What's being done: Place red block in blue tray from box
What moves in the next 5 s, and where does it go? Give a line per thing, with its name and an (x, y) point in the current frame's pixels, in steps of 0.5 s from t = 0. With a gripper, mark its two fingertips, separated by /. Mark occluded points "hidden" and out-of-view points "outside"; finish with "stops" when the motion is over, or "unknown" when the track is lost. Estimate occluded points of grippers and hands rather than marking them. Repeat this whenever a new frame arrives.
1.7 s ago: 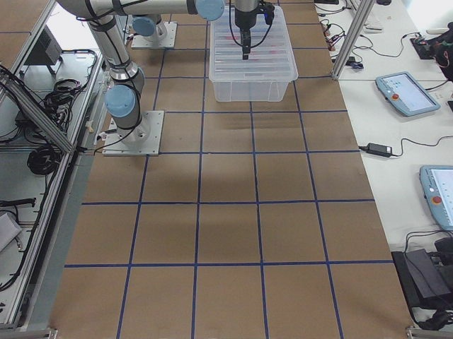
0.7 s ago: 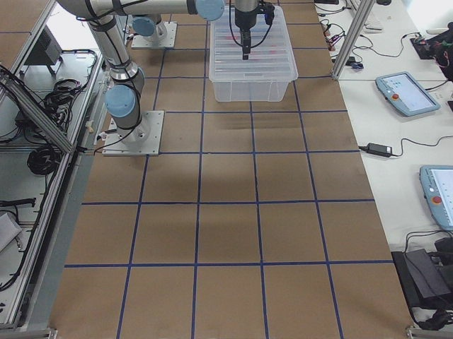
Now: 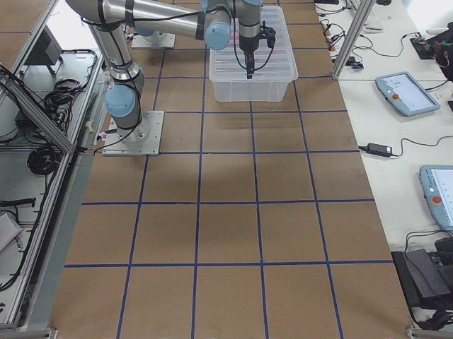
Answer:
clear plastic box lid: (252, 42) (252, 42) (252, 42) (252, 45) (251, 50) (251, 57) (251, 63) (252, 66) stops
robot's left gripper: outside outside outside outside outside outside (242, 1)/(244, 9) (244, 6)/(249, 14) (244, 18)/(249, 27) (243, 29)/(249, 37) (241, 35)/(248, 43)
robot's right gripper: (248, 63)/(250, 77) (255, 73)/(257, 87) (256, 76)/(258, 89) (255, 81)/(258, 93) (254, 90)/(260, 99) (255, 97)/(261, 106) (254, 104)/(260, 113) (254, 108)/(259, 118) (258, 94)/(263, 105) (253, 53)/(257, 68) (251, 39)/(251, 54)

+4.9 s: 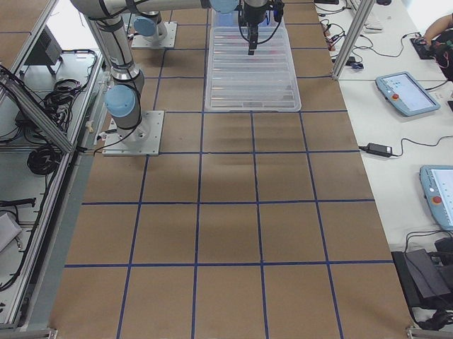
clear plastic box lid: (252, 67) (252, 67) (252, 67) (252, 67) (252, 67) (252, 67) (252, 67) (252, 66) (252, 64) (253, 55) (252, 48)
robot's left gripper: (242, 34)/(248, 43) (241, 41)/(245, 46) (249, 37)/(251, 40) (253, 20)/(255, 23) (252, 2)/(252, 5) outside/(249, 1) (247, 8)/(246, 11) (245, 16)/(245, 18) (247, 8)/(247, 14) outside outside
robot's right gripper: (250, 39)/(251, 54) (255, 39)/(256, 54) (254, 40)/(256, 55) (253, 42)/(254, 57) (258, 62)/(260, 77) (255, 97)/(258, 115) (248, 116)/(252, 133) (246, 116)/(249, 133) (247, 110)/(249, 126) (248, 99)/(251, 115) (250, 86)/(252, 100)

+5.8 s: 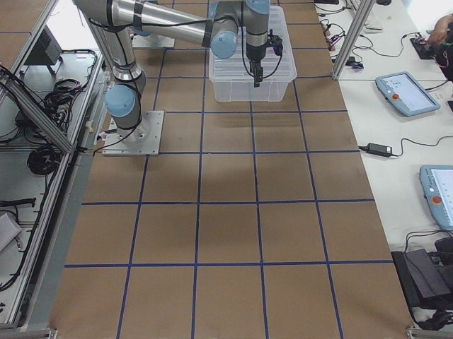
robot's right gripper: (253, 73)/(257, 86) (251, 48)/(253, 61) (249, 42)/(251, 56) (250, 43)/(251, 56) (251, 43)/(252, 57) stops

